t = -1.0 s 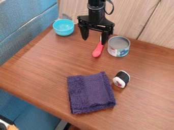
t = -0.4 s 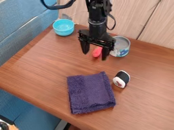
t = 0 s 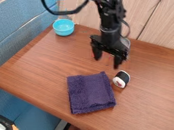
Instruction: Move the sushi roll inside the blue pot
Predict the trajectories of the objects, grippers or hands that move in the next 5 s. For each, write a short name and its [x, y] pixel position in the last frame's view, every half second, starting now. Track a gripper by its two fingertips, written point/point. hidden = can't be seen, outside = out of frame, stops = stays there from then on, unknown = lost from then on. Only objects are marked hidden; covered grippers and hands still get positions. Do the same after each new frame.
sushi roll: [122, 79] [124, 81] [127, 83] [125, 81] [114, 67] [96, 38] [79, 26] [68, 19] [66, 22] [66, 25] [66, 28]
black robot gripper: [97, 60]/[116, 69] [108, 71]/[125, 80] [119, 81]/[134, 91] [117, 80]/[130, 88] [107, 66]/[119, 73] [89, 39]/[101, 43] [73, 27]/[85, 29] [62, 21]/[73, 22] [60, 23]/[72, 24] [59, 27]/[73, 27] [57, 26]/[73, 27]

